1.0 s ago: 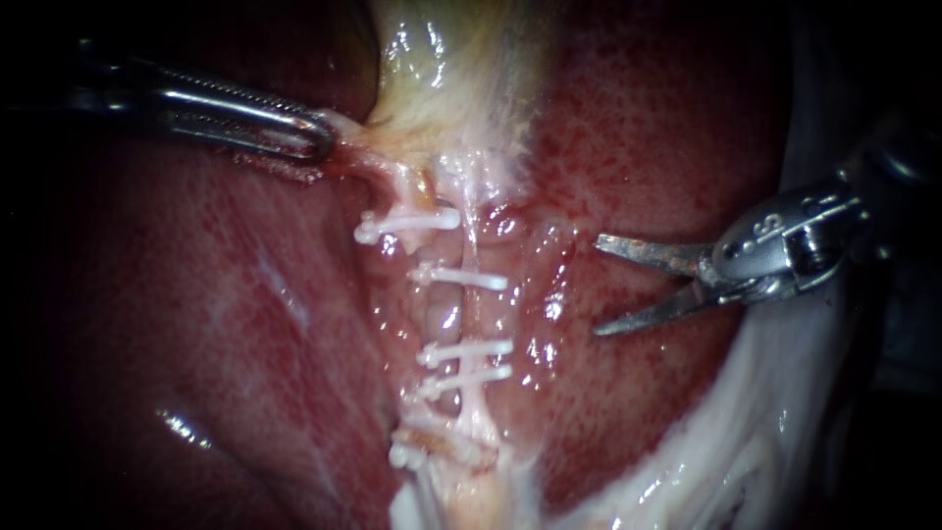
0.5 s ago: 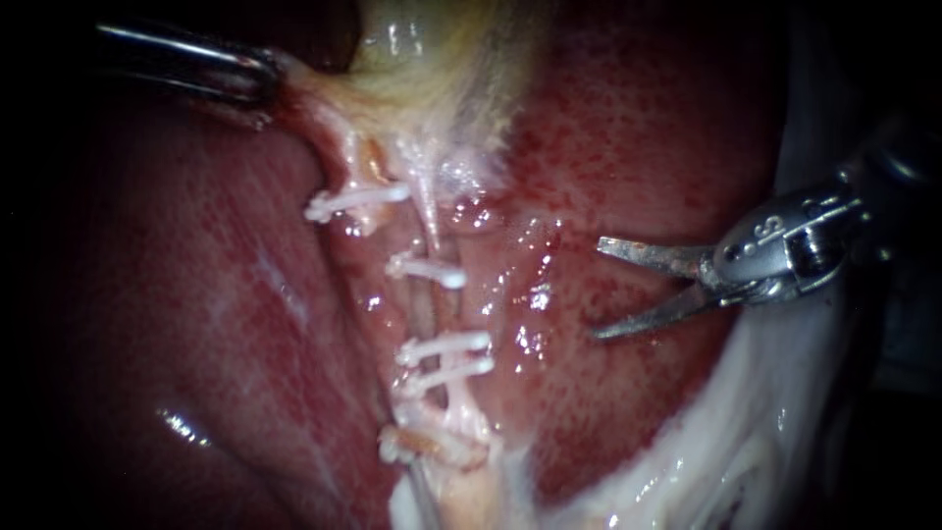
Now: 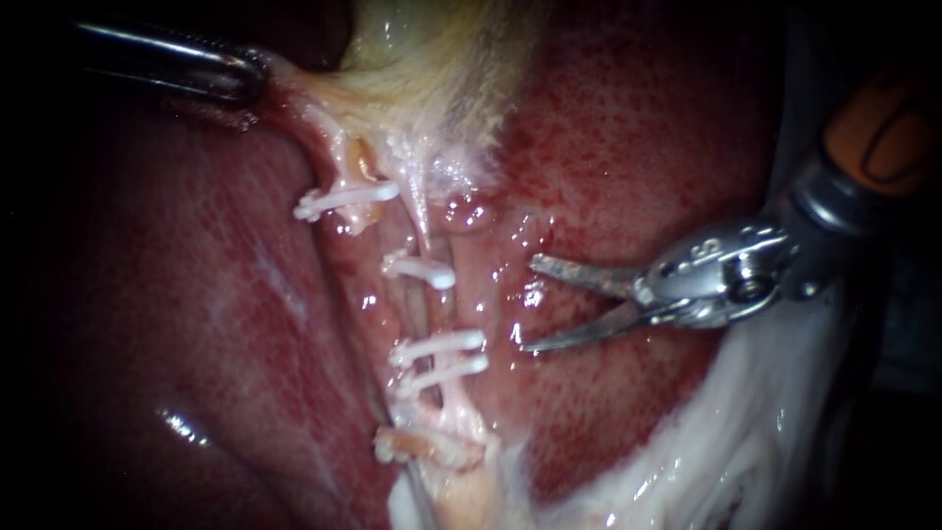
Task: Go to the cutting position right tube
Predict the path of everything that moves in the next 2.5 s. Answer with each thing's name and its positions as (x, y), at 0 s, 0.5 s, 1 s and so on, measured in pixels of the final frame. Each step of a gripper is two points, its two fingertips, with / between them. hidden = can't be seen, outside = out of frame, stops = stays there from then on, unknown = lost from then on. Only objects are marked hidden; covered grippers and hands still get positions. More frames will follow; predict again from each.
thin pink tube with white clips: (437, 306) (437, 306) (437, 306) (430, 308) (422, 312) (418, 315)
cut duct stump with white clip: (428, 450) (428, 450) (428, 450) (423, 453) (414, 457) (406, 461)
right gripper: (533, 262)/(520, 347) (464, 276)/(450, 351) (414, 299)/(407, 366) (364, 311)/(378, 372) (326, 312)/(346, 368) (315, 314)/(333, 371)

